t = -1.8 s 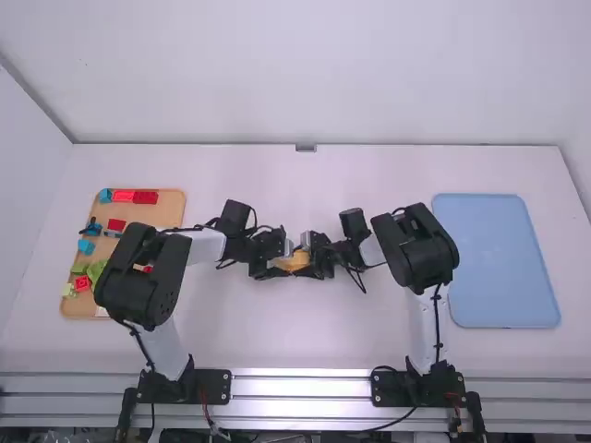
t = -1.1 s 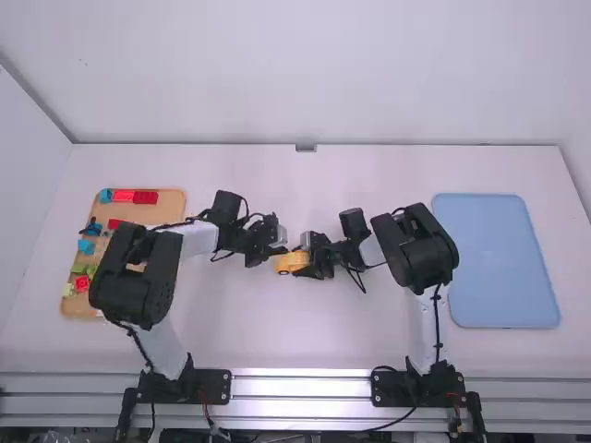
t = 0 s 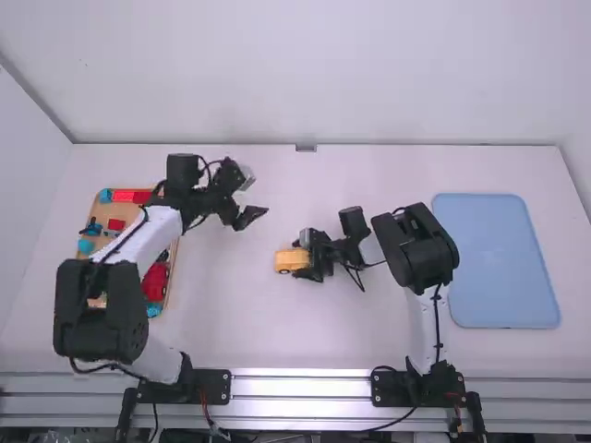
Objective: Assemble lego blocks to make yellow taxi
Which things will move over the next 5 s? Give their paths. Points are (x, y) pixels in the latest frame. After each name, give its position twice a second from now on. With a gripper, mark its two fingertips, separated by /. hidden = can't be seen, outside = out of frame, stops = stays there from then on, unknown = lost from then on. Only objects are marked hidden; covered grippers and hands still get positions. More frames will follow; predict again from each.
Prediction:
robot's left gripper: (253, 183)/(269, 213) (194, 180)/(231, 186) (141, 195)/(182, 185) (64, 232)/(100, 199) (58, 250)/(84, 213) (115, 230)/(141, 208) (127, 249)/(144, 233) (133, 241)/(148, 226) (138, 246)/(152, 232) (138, 247)/(148, 239) (121, 228)/(131, 221)
robot's right gripper: (293, 274)/(293, 246) (311, 249)/(318, 215) (268, 229)/(273, 190) (246, 235)/(247, 195) (250, 231)/(251, 191) (252, 228)/(255, 189) (253, 227)/(256, 188) (255, 228)/(259, 189) (257, 228)/(261, 189) stops

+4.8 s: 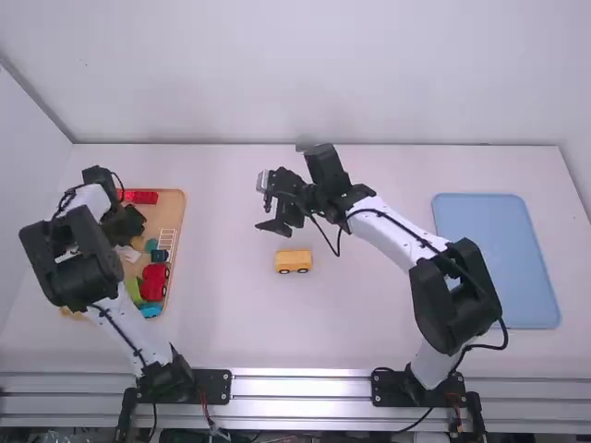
yellow curved lego brick: (137, 241) (137, 240) (138, 239) (138, 240) (138, 242) (136, 241) (127, 232) (171, 212) (241, 192) (258, 189) (264, 189)
robot's left gripper: (132, 243)/(139, 237) (118, 221)/(127, 213) (123, 241)/(142, 226) (132, 247)/(147, 237) (138, 246)/(151, 238) (139, 243)/(145, 239) (134, 233)/(139, 230) (191, 190)/(198, 191) (246, 201)/(251, 204) (258, 196)/(264, 200) (268, 195)/(273, 199)
robot's right gripper: (257, 225)/(262, 187) (258, 225)/(264, 187) (258, 225)/(264, 187) (259, 226)/(264, 188) (259, 226)/(264, 188) (259, 226)/(264, 188) (259, 222)/(268, 185) (268, 190)/(281, 165) (257, 198)/(268, 179) stops

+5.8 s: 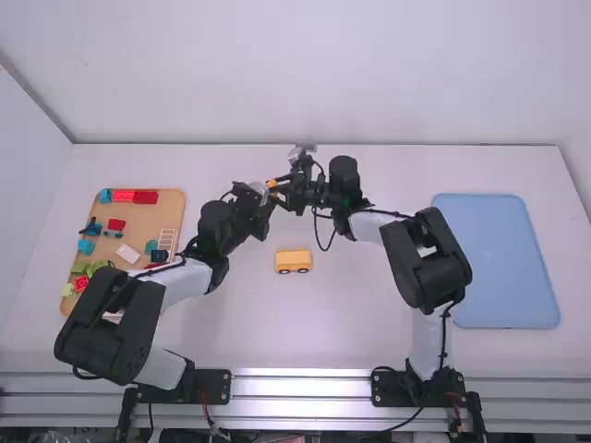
yellow curved lego brick: (273, 188) hidden hidden hidden (339, 264) (337, 259) (337, 258) (337, 257) (337, 256) (335, 258) (312, 250)
robot's left gripper: (271, 196)/(276, 199) (258, 193)/(289, 209) (250, 193)/(282, 208) (248, 194)/(281, 208) (248, 194)/(281, 209) (247, 202)/(279, 218) (285, 224)/(290, 259) (294, 228)/(295, 264) (291, 240)/(291, 274) (289, 244)/(291, 278) (292, 248)/(294, 277)
robot's right gripper: (263, 192)/(266, 186) (283, 186)/(288, 181) (321, 226)/(327, 219) (331, 259)/(330, 249) (332, 272)/(330, 241) (333, 254)/(332, 223) (332, 261)/(333, 230) (336, 264)/(338, 244) (336, 265)/(338, 249) (338, 263)/(339, 255) (310, 256)/(310, 247)

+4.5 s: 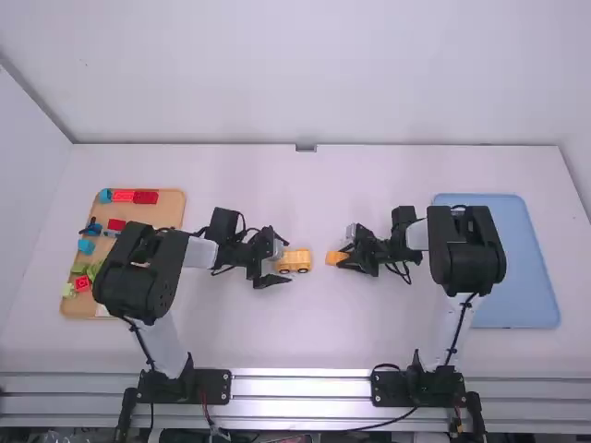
yellow curved lego brick: (337, 258) (313, 250) (299, 252) (298, 253) stops
robot's right gripper: (337, 263)/(338, 255) (312, 255)/(312, 246) (299, 257)/(298, 247) (294, 261)/(293, 251) (295, 260)/(295, 251) (290, 259)/(290, 249) (291, 259)/(291, 250) (299, 259)/(298, 250) (297, 260)/(297, 251) (295, 261)/(295, 251) (293, 263)/(292, 254)

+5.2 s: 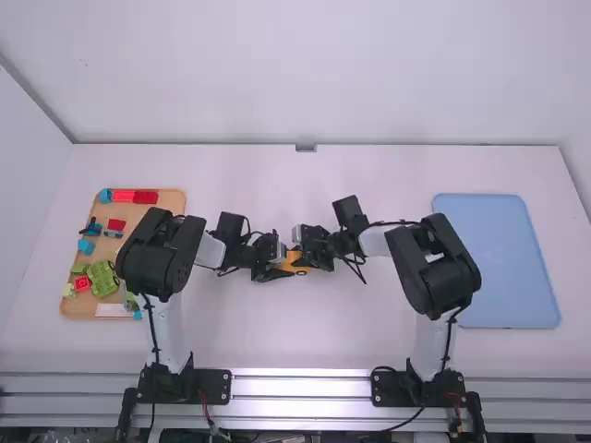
yellow toy car base with wheels: (294, 262) (294, 262) (294, 262) (293, 262) (300, 259) (377, 239) (463, 225) (472, 257) (474, 264) hidden hidden
yellow curved lego brick: (297, 258) (297, 258) (296, 258) (295, 258) (301, 255) hidden hidden (477, 263) hidden hidden hidden
robot's left gripper: (292, 254)/(293, 274) (292, 254)/(293, 273) (285, 246)/(289, 278) (235, 193)/(261, 222) (183, 186)/(225, 199) (182, 177)/(223, 188) (188, 171)/(228, 181) (188, 170)/(228, 178) (201, 187)/(239, 198) (209, 188)/(247, 200) (177, 188)/(211, 190)
robot's right gripper: (293, 263)/(292, 254) (305, 260)/(304, 236) (314, 269)/(317, 237) (288, 279)/(291, 247) (287, 266)/(289, 249) (364, 232)/(374, 217) (450, 221)/(469, 218) (454, 249)/(490, 255) (447, 223)/(488, 220) (365, 199)/(403, 180) (387, 188)/(422, 181)

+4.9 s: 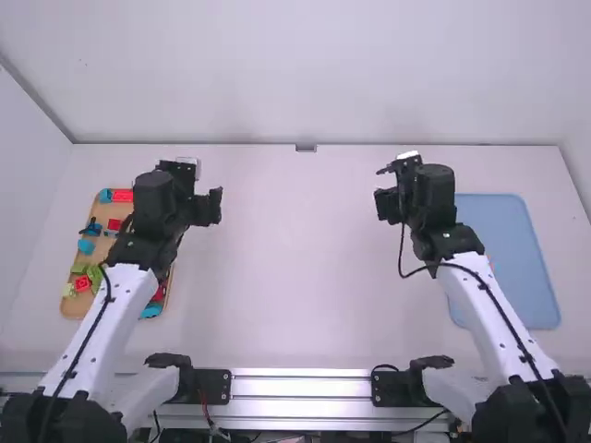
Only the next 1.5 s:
robot's left gripper: (183, 187)/(218, 191) (177, 205)/(201, 206) (189, 244)/(197, 244) (197, 261)/(197, 261)
robot's right gripper: (380, 189)/(416, 179) (416, 197)/(441, 197) (418, 239)/(427, 239) (416, 264)/(416, 264)

